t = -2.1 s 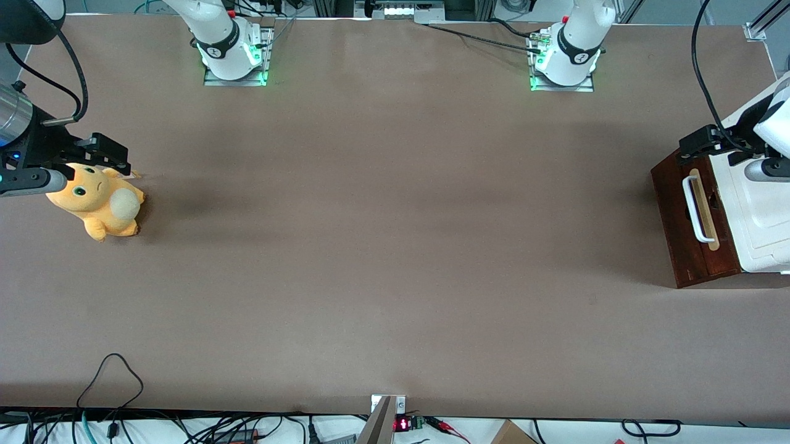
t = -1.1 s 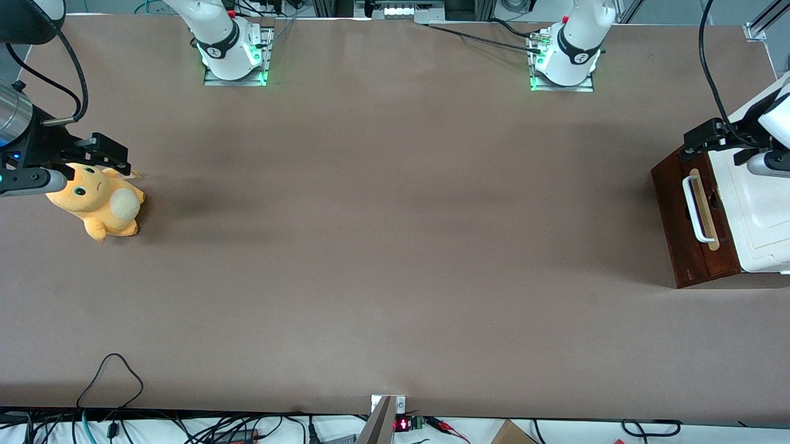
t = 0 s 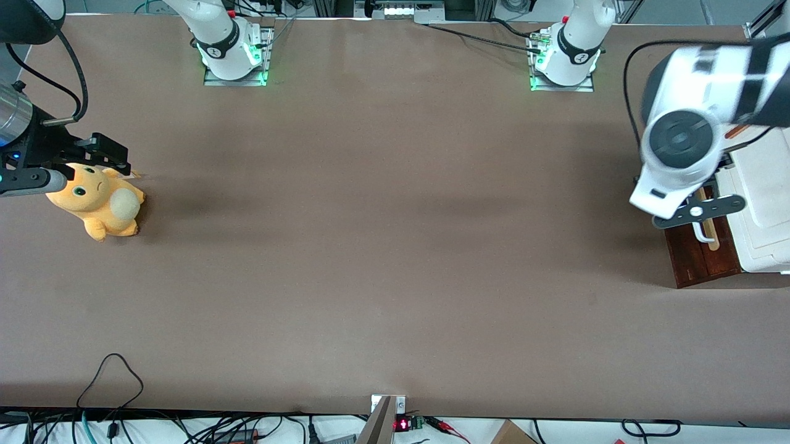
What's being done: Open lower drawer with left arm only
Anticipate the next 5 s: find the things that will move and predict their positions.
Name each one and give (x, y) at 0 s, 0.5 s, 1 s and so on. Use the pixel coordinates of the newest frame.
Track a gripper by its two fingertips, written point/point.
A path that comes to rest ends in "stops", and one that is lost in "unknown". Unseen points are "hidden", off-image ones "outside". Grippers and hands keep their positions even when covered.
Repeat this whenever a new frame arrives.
gripper: (656, 186)/(707, 171) (644, 197)/(685, 181) (645, 199)/(682, 188) (654, 206)/(680, 197) (673, 212)/(697, 204) (683, 211)/(707, 204) (690, 210)/(710, 204) (696, 210)/(712, 206) stops

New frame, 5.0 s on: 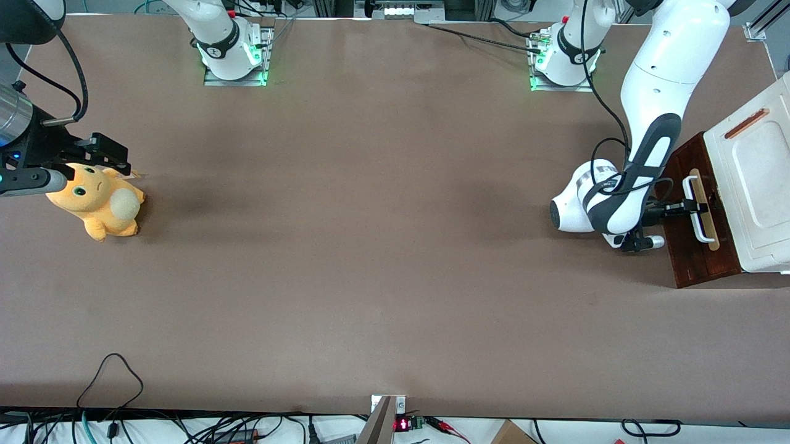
wooden lower drawer with white handle: (726, 208) (726, 208) (722, 208) (711, 210) (701, 210) (695, 211) (688, 211) stops
gripper: (700, 210)/(709, 208) (702, 209)/(708, 208) (700, 210)/(706, 209) (685, 212)/(691, 211) (673, 214)/(679, 212) (668, 215)/(673, 213) (659, 215)/(664, 214) (646, 222)/(653, 221) (623, 227)/(648, 221) (601, 225)/(638, 218) (604, 210)/(651, 204)

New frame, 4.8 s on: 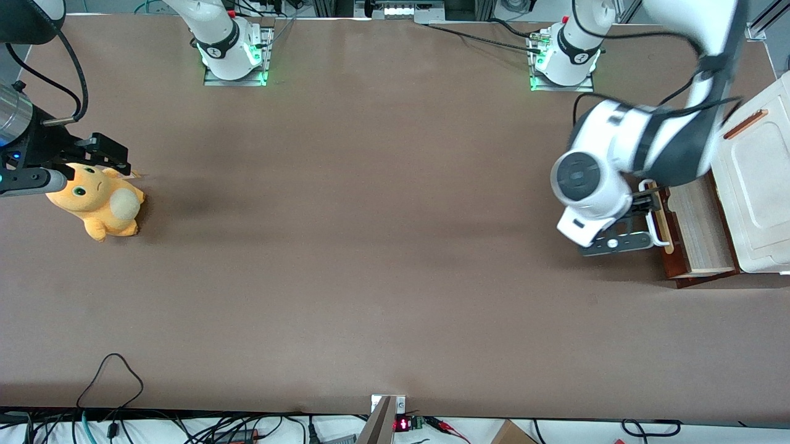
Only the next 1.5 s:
gripper: (599, 220)/(644, 212) (620, 194)/(669, 188) (644, 183)/(694, 182) (647, 181)/(697, 181)

